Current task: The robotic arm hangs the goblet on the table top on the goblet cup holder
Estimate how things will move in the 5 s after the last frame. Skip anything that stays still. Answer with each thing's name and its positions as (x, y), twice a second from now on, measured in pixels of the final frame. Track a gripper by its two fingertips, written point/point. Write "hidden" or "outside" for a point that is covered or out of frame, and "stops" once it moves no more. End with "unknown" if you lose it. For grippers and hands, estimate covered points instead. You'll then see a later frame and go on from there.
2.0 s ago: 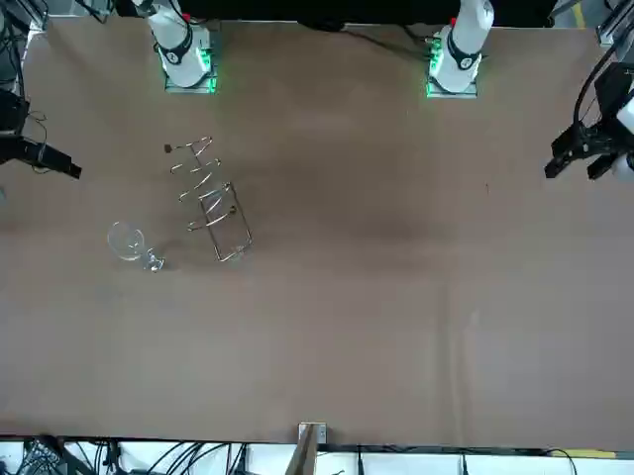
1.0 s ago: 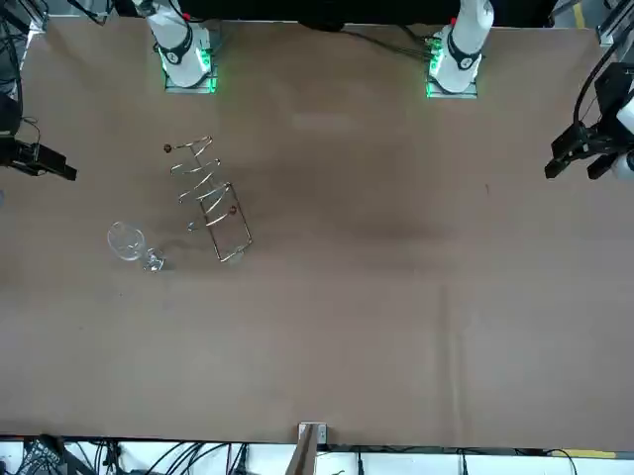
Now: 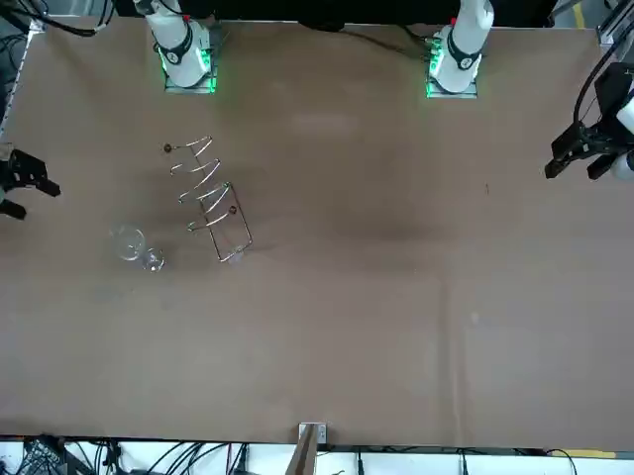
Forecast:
left gripper: (59, 191)/(25, 214) (65, 205)/(43, 237) (80, 225)/(69, 262) (99, 243)/(90, 278) (114, 252)/(108, 286) (131, 255)/(126, 288) (140, 254)/(135, 287) (146, 253)/(141, 285) (152, 251)/(147, 283) (155, 253)/(151, 284) (158, 255)/(155, 284)

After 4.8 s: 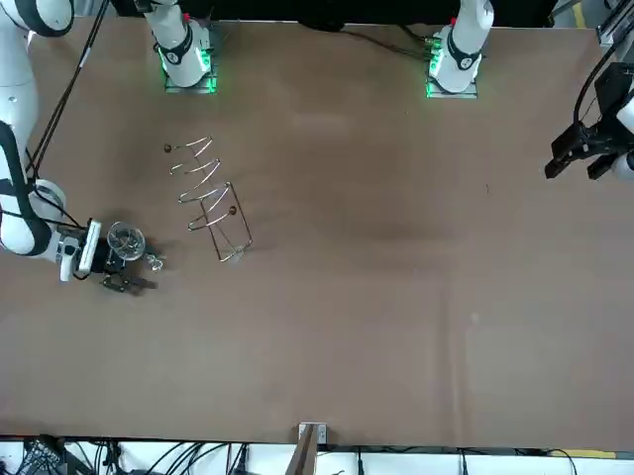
clear glass goblet: (134, 246) (134, 248) (133, 251) (133, 253) (132, 254) (132, 254) (132, 254) (132, 254) (123, 258) (114, 262) (114, 268)
left gripper: (157, 253)/(154, 285) (159, 256)/(156, 284) (160, 261)/(159, 278) (161, 267)/(160, 272) (161, 267)/(160, 272) (161, 267)/(160, 271) (161, 266)/(160, 271) (161, 266)/(160, 271) (149, 272)/(147, 277) (136, 276)/(134, 281) (124, 275)/(122, 280)

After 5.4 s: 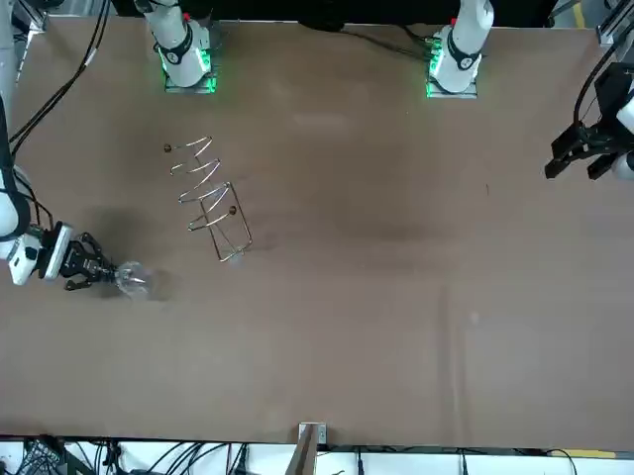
clear glass goblet: (127, 278) (133, 282) (123, 281) (116, 280) (120, 274) (123, 259) (124, 240) (125, 227) (139, 222) (155, 217) (170, 213)
left gripper: (118, 270)/(116, 277) (115, 268)/(112, 277) (110, 265)/(106, 276) (106, 259)/(101, 270) (110, 249)/(105, 258) (115, 232)/(110, 238) (119, 214)/(114, 218) (122, 205)/(118, 204) (138, 205)/(134, 200) (158, 204)/(154, 198) (176, 204)/(171, 198)

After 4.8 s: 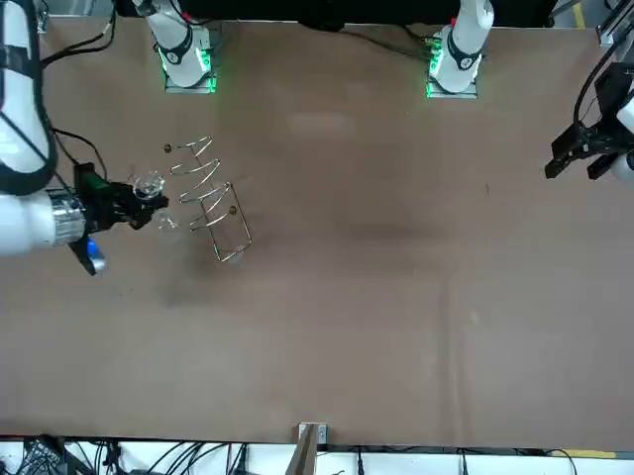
clear glass goblet: (162, 214) (175, 214) (178, 220) (181, 225) (184, 229) (188, 231) (191, 234) (195, 236) (201, 233) (207, 232) (210, 231)
left gripper: (168, 203)/(163, 197) (180, 207)/(176, 201) (184, 214)/(180, 208) (187, 219)/(183, 213) (191, 223)/(187, 217) (194, 227)/(190, 221) (197, 231)/(193, 225) (201, 232)/(197, 226) (206, 229)/(202, 223) (212, 226)/(208, 220) (215, 225)/(211, 219)

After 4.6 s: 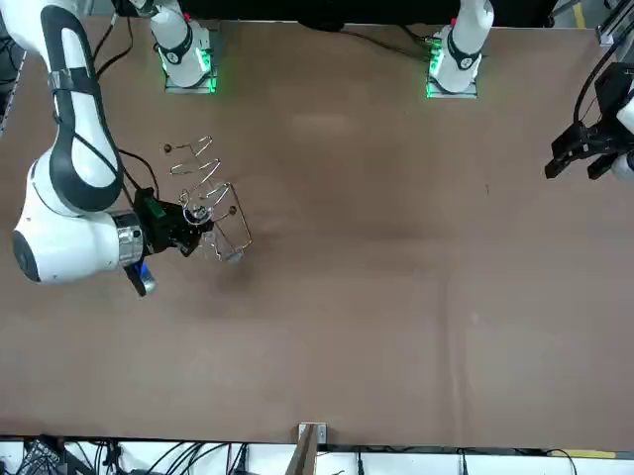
clear glass goblet: (209, 232) (211, 231) (212, 231) (211, 231) (206, 229) (195, 225) (182, 223) (176, 216) (184, 212) (197, 215) (206, 216)
left gripper: (214, 226)/(210, 220) (216, 225)/(212, 219) (218, 225)/(214, 219) (217, 225)/(213, 219) (211, 222)/(207, 216) (200, 218)/(196, 212) (187, 216)/(183, 210) (182, 207)/(178, 201) (188, 202)/(184, 197) (200, 207)/(196, 201) (210, 208)/(205, 202)

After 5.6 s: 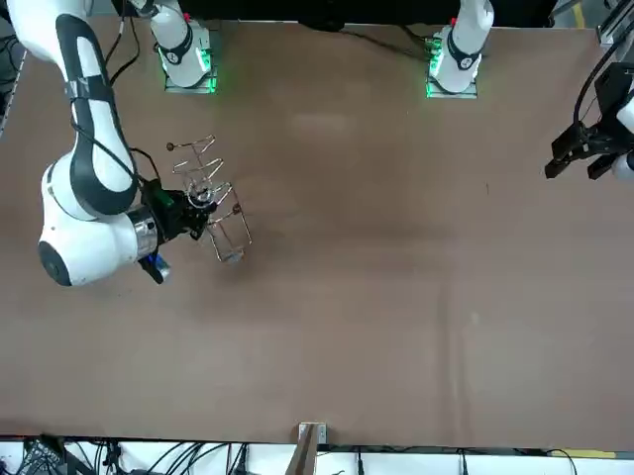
left gripper: (217, 207)/(212, 201) (213, 214)/(200, 202) (208, 221)/(188, 204) (184, 235)/(160, 219) (147, 252)/(137, 241) (111, 246)/(105, 236) (76, 233)/(68, 220) (80, 209)/(72, 196) (95, 203)/(87, 191) (96, 192)/(88, 181) (97, 183)/(88, 173)

